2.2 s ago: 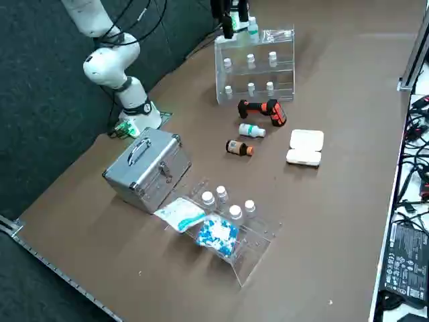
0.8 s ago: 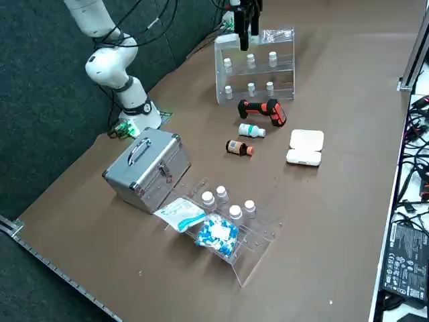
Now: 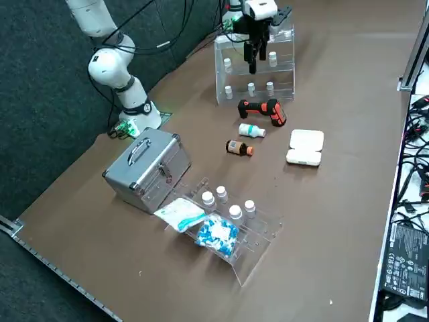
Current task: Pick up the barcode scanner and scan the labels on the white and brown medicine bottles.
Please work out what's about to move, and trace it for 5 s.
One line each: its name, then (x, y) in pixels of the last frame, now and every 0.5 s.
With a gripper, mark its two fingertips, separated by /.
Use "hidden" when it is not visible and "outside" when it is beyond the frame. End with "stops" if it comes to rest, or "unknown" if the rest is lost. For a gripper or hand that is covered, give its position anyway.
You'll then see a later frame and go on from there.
black and orange barcode scanner: (265, 111) (265, 111) (265, 111) (265, 111) (265, 111) (265, 111) (265, 111) (266, 110) (266, 110) (257, 106) (246, 102)
gripper: (252, 73)/(262, 61) (252, 87)/(261, 75) (253, 102)/(262, 90) (254, 109)/(263, 97) (254, 113)/(264, 101) (254, 115)/(263, 103) (254, 116)/(262, 106) (255, 117)/(261, 109) (257, 115)/(261, 110) (254, 99)/(259, 94) (237, 97)/(242, 91)

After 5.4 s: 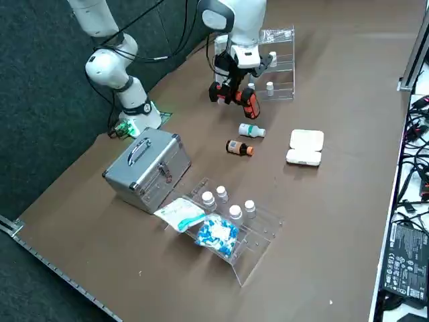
black and orange barcode scanner: (237, 98) (232, 104) (227, 108) (223, 112) (218, 116) (217, 121) (216, 126) (239, 112) (261, 98) (262, 103) (262, 106)
gripper: (228, 102)/(233, 97) (223, 109)/(228, 103) (222, 112)/(228, 106) (221, 109)/(226, 103) (209, 121)/(215, 114) (207, 127)/(212, 119) (207, 130)/(213, 123) (233, 110)/(237, 103) (252, 104)/(256, 97) (255, 109)/(259, 103) (253, 112)/(256, 106)

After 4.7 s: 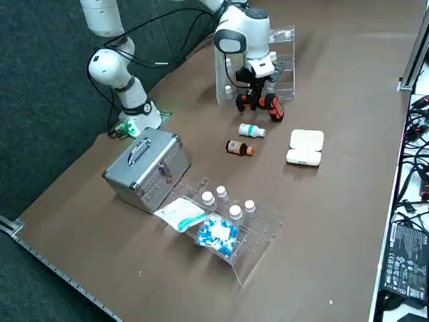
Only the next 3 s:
gripper: (254, 110)/(258, 104) (252, 113)/(255, 107) (254, 114)/(259, 105) (269, 88)/(277, 74) (264, 56)/(278, 41) (245, 44)/(258, 30) (220, 44)/(235, 29)

